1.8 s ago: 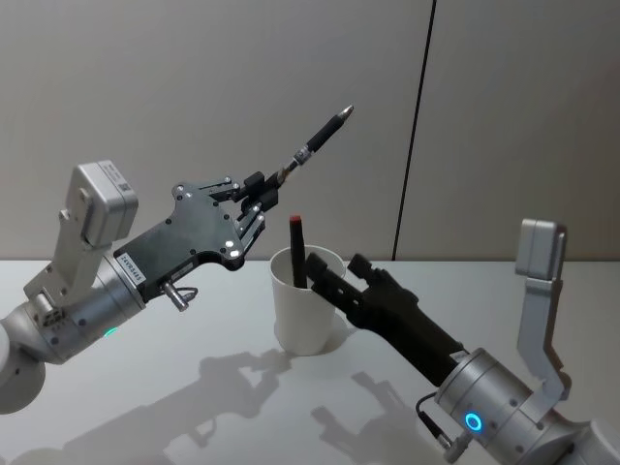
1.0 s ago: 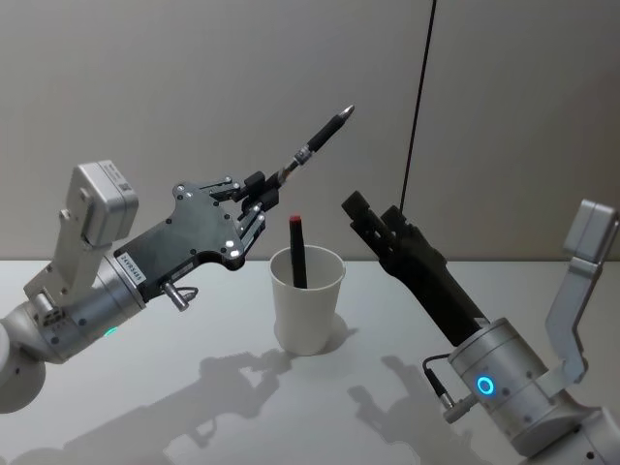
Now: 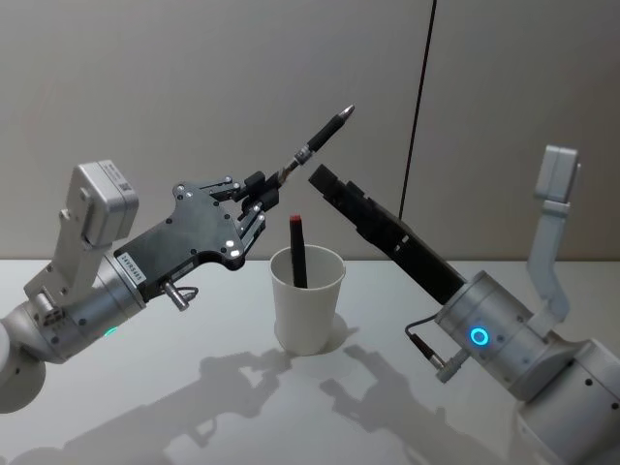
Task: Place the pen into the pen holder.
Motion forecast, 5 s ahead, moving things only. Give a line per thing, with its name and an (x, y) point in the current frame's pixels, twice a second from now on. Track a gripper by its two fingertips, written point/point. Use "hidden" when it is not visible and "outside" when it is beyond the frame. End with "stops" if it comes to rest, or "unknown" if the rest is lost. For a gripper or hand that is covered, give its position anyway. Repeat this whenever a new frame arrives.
black pen with silver tip: (298, 164) (298, 164) (298, 164) (298, 164) (298, 164) (298, 164) (298, 166) (298, 166) (299, 165) (299, 165) (314, 155)
robot's left gripper: (262, 175)/(272, 186) (262, 175)/(272, 186) (262, 175)/(272, 186) (262, 175)/(272, 186) (262, 175)/(272, 186) (262, 175)/(272, 186) (262, 175)/(272, 187) (262, 175)/(272, 186) (260, 170)/(277, 189) (250, 156)/(290, 202) (244, 152)/(294, 208)
robot's right gripper: (319, 169)/(349, 183) (303, 152)/(332, 170) (288, 141)/(318, 161) (280, 134)/(310, 154) (278, 132)/(305, 150) (285, 136)/(298, 144) (290, 140)/(296, 143) (290, 140)/(296, 143) (291, 140)/(297, 144) (291, 140)/(296, 144) (302, 133)/(308, 136)

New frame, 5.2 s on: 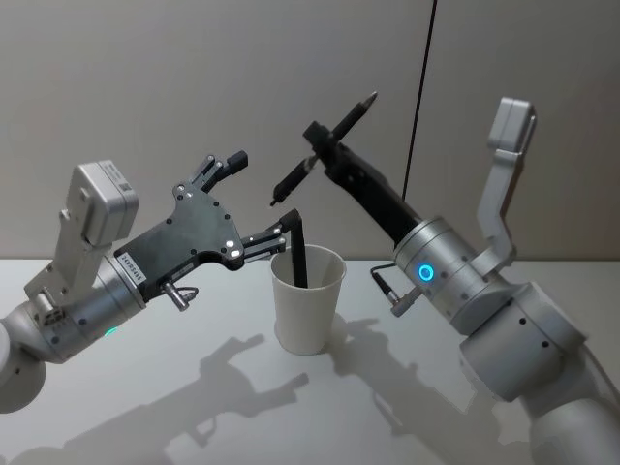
black pen with silver tip: (324, 148) (370, 142) (368, 177) (346, 196) (324, 199) (322, 227) (320, 256) (322, 277) (326, 282) stops
robot's left gripper: (244, 152)/(294, 208) (244, 152)/(294, 208) (232, 146)/(284, 201) (185, 131)/(244, 181) (129, 117)/(196, 161) (104, 110)/(174, 153) (96, 108)/(167, 151) (94, 107)/(165, 150) (93, 107)/(164, 150) (93, 107)/(164, 150) (95, 115)/(166, 156)
robot's right gripper: (317, 124)/(323, 127) (362, 120)/(369, 123) (359, 154)/(367, 156) (336, 175)/(344, 176) (313, 178)/(322, 178) (304, 187)/(313, 186) (302, 197)/(311, 196) (293, 202)/(316, 199) (279, 204)/(328, 198) (325, 158)/(379, 156) (382, 133)/(438, 134)

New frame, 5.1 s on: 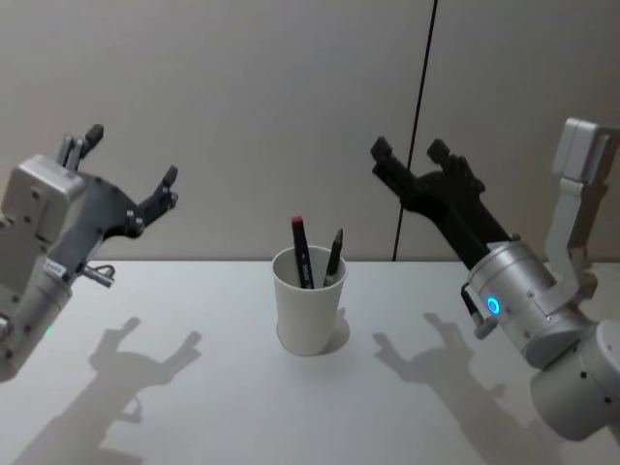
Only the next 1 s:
robot's left gripper: (97, 124)/(168, 164) (124, 219)/(190, 253) (139, 276)/(204, 308)
robot's right gripper: (382, 140)/(438, 140) (383, 208)/(442, 201) (386, 274)/(447, 259)

